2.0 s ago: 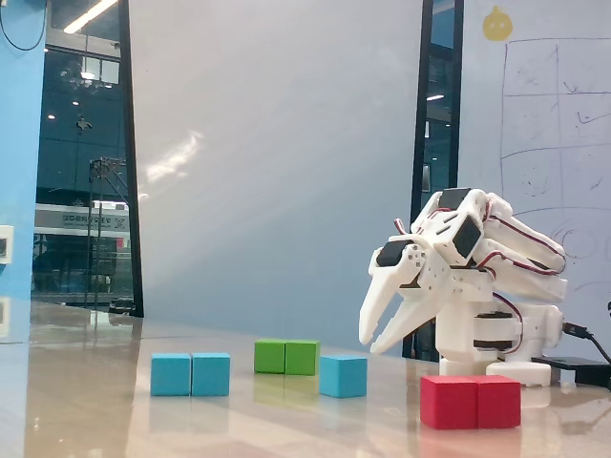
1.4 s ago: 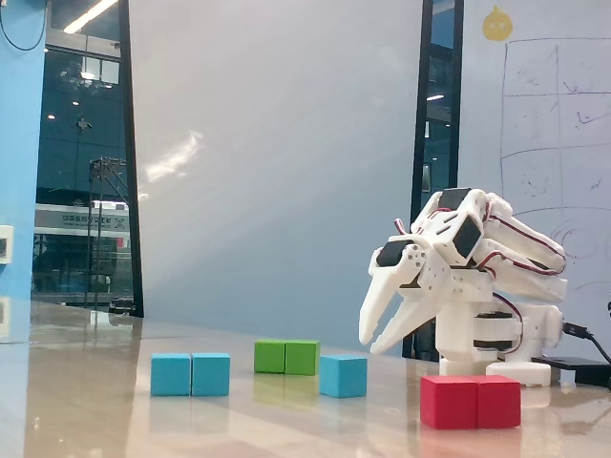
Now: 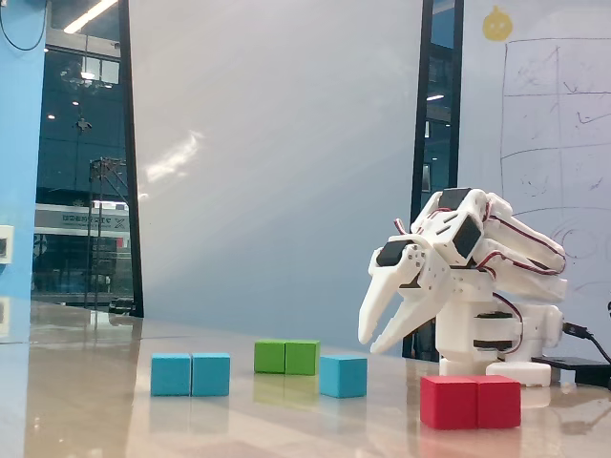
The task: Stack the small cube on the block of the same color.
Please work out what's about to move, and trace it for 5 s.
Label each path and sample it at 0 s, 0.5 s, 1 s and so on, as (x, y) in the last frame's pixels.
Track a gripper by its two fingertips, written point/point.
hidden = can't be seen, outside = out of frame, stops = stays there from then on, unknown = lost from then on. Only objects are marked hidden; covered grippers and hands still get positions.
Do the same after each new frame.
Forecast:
small blue cube: (343, 376) (343, 376) (343, 376) (343, 376) (343, 376) (343, 376) (343, 376) (341, 377) (337, 374) (333, 369) (289, 354)
gripper: (373, 351)/(368, 347) (372, 346)/(368, 342) (351, 256)/(346, 251) (355, 313)/(349, 312) (350, 333)/(329, 326) (366, 358)/(326, 355) (360, 376)/(319, 374) (362, 386)/(321, 386) (349, 387)/(321, 385) (343, 382)/(318, 380) (290, 282)/(264, 271)

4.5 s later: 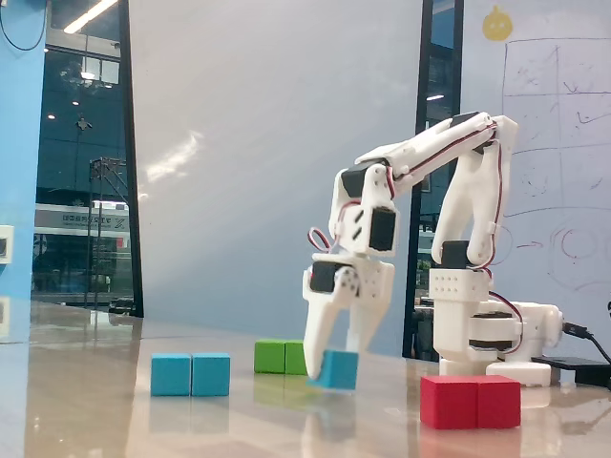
small blue cube: (333, 369) (289, 354) (244, 339) (208, 329) (207, 335) (203, 336) stops
gripper: (343, 382)/(318, 380) (290, 282)/(264, 271) (227, 310)/(198, 302) (220, 341)/(190, 337) (219, 348)/(189, 344) (215, 347)/(163, 338) (209, 343)/(155, 335) (205, 332)/(154, 323) (285, 289)/(281, 288) (361, 303)/(361, 303) (378, 351)/(378, 351)

